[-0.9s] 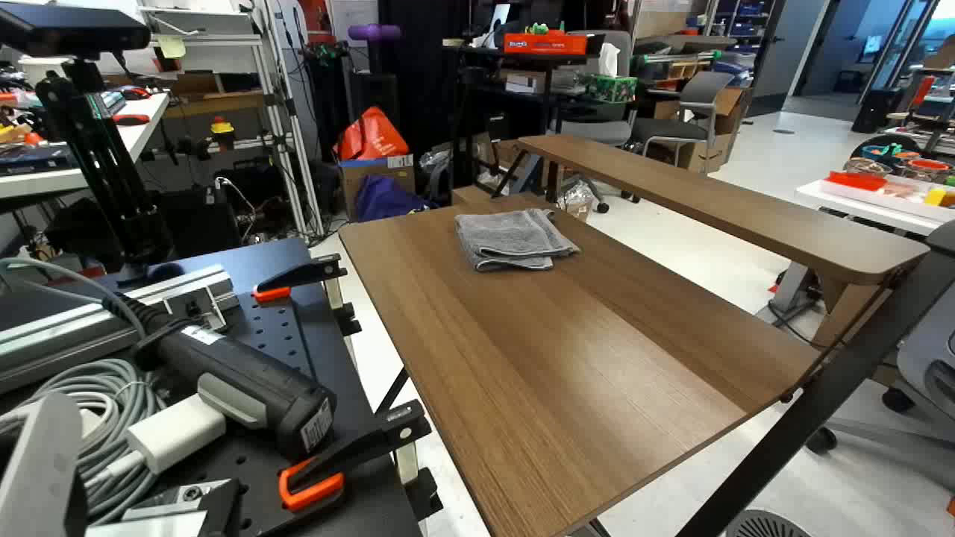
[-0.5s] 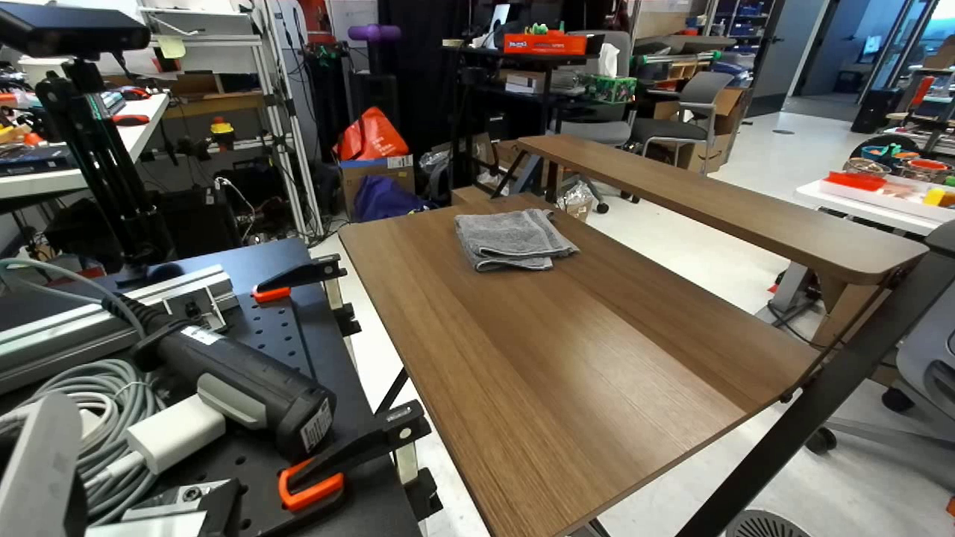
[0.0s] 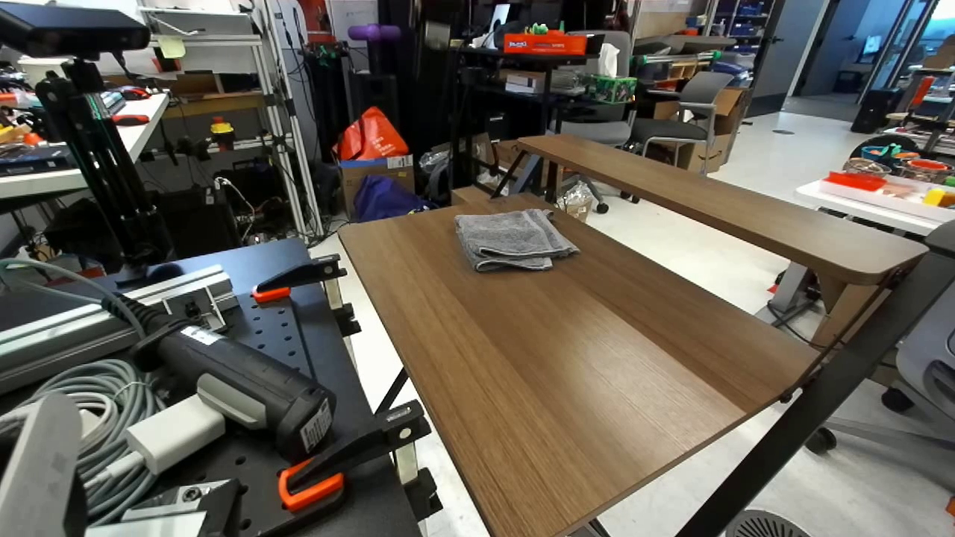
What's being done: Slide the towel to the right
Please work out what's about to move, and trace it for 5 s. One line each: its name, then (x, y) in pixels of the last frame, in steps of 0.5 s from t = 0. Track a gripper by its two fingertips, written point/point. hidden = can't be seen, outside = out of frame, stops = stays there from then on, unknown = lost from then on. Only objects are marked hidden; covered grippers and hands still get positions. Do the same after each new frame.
folded grey towel: (513, 239) (513, 239) (513, 239) (513, 239) (513, 239) (513, 239) (513, 239) (515, 240) (522, 248) (533, 263) (546, 286)
gripper: (434, 83)/(427, 80) (466, 198)/(457, 181) (510, 222)/(501, 201) (519, 230)/(511, 207) (528, 245)/(521, 221) (531, 246)/(524, 222) (534, 248)/(527, 224) (535, 255)/(528, 231) (540, 265)/(534, 241) (552, 293)/(551, 265) (553, 328)/(561, 296)

